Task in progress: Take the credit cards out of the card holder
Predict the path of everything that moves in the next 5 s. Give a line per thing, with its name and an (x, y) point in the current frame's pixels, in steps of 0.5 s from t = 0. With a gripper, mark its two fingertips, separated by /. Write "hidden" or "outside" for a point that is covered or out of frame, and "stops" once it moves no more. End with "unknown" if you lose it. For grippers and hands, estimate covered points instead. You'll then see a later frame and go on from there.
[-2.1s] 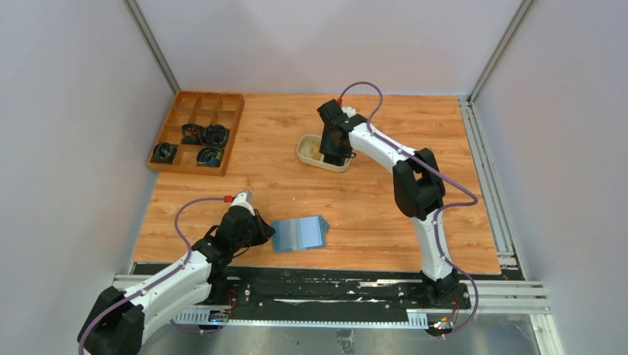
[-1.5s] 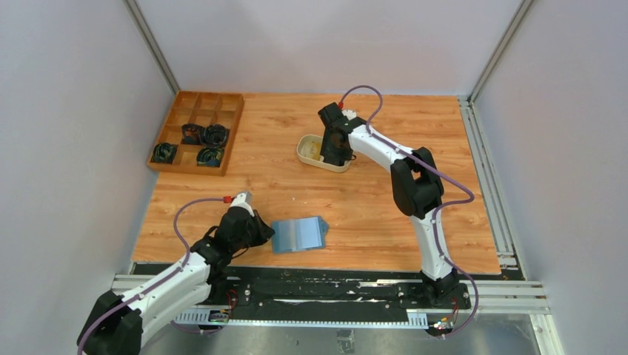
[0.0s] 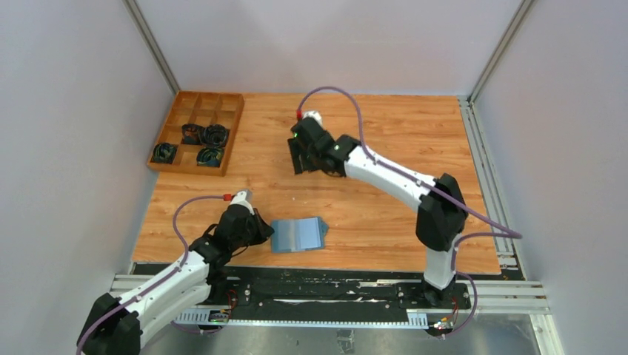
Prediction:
robot's right gripper: (299, 165)/(319, 160) (289, 221)/(306, 210) (282, 233)/(299, 222) (291, 237)/(308, 225) (297, 233)/(314, 221) (276, 242)/(292, 228) (278, 242)/(294, 228) (307, 217)/(326, 208) (296, 221)/(313, 210) (273, 248)/(285, 239) (271, 245)/(283, 237)

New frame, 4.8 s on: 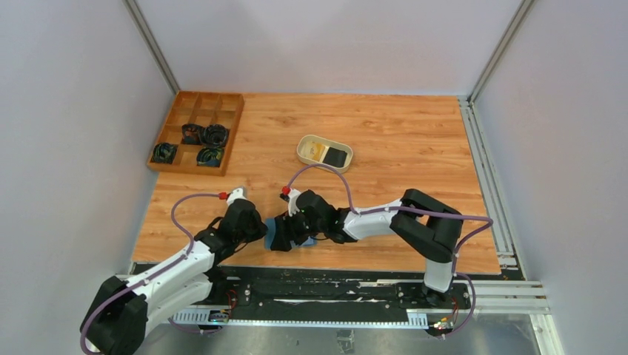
blue card holder: (291, 232) (291, 230) (290, 229) (290, 230) (290, 230) (290, 230) (290, 230) (292, 230) (298, 229) stops
gold card with black stripe: hidden hidden hidden hidden hidden (279, 230) (279, 230) (280, 230) (287, 229) (293, 228) (292, 227)
robot's left gripper: (266, 227)/(266, 227) (267, 224)/(267, 224) (266, 224)/(266, 224) (266, 224)/(266, 224) (266, 224)/(266, 224) (266, 225)/(266, 225) (266, 225)/(266, 225) (266, 225)/(266, 225) (268, 225)/(268, 225) (269, 230)/(273, 229) (279, 232)/(288, 226)
robot's right gripper: (272, 247)/(283, 239) (275, 239)/(288, 232) (271, 236)/(284, 231) (275, 230)/(287, 234) (272, 227)/(281, 234) (281, 229)/(286, 233) (280, 227)/(284, 230) (284, 228)/(284, 228) (295, 226)/(295, 226) stops

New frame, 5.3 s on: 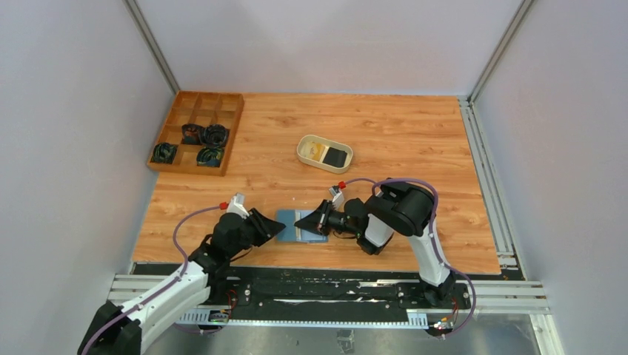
gold card with black stripe: (291, 226) (296, 225) (305, 225) (315, 214) (319, 173) (321, 154) (319, 151) stops
robot's left gripper: (282, 227)/(285, 225) (283, 226)/(283, 226) (280, 227)/(280, 227) (275, 231)/(275, 231) (272, 231)/(272, 231) (273, 229)/(273, 229) (271, 231)/(271, 231) stops
robot's right gripper: (295, 223)/(295, 223) (300, 224)/(300, 224) (309, 224)/(309, 224) (323, 221)/(323, 221) (325, 164)/(325, 164) (321, 137)/(321, 137) (318, 144)/(318, 144) (317, 145)/(317, 145) (321, 146)/(321, 146) (319, 147)/(319, 147) (319, 151)/(322, 153)

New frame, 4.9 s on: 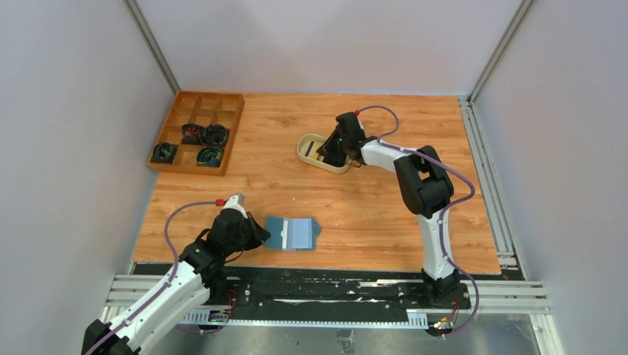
robot's right gripper: (319, 150)/(321, 152) (318, 148)/(326, 152) (319, 160)/(330, 162) (308, 221)/(319, 216) (310, 229)/(320, 224) (306, 231)/(307, 230) (311, 232)/(311, 232) (316, 231)/(316, 231) (329, 234)/(340, 226) (309, 233)/(323, 222) (307, 230)/(322, 220)

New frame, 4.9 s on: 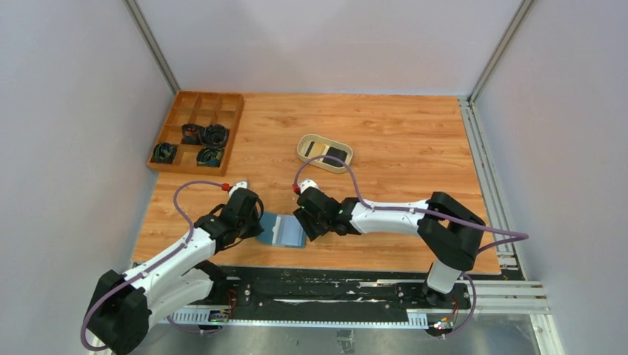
blue card holder: (283, 229) (283, 229) (283, 227) (283, 227) (283, 227) (283, 227) (283, 227) (283, 227) (287, 223) (293, 222) (294, 222)
robot's left gripper: (261, 227)/(261, 227) (261, 226)/(261, 226) (260, 225)/(260, 225) (260, 224)/(260, 224) (260, 224)/(260, 224) (260, 224)/(260, 224) (260, 224)/(260, 224) (260, 224)/(260, 224) (267, 219)/(267, 219) (282, 217)/(287, 215) (285, 224)/(293, 221)
robot's right gripper: (308, 231)/(322, 221) (311, 228)/(326, 218) (329, 221)/(346, 212) (306, 226)/(321, 219) (308, 223)/(317, 220) (309, 221)/(318, 218) (308, 217)/(312, 215) (313, 217)/(313, 217) stops

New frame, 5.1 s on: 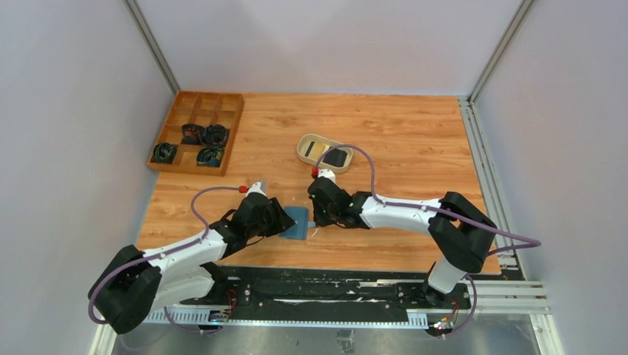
robot's right gripper: (316, 218)/(316, 218) (304, 215)/(304, 215) (298, 218)/(298, 218) (297, 218)/(297, 218) (296, 219)/(296, 219) (291, 221)/(291, 221) (288, 219)/(293, 218) (295, 210)/(308, 204) (303, 222)/(315, 221) (299, 220)/(306, 223) (297, 218)/(301, 223)

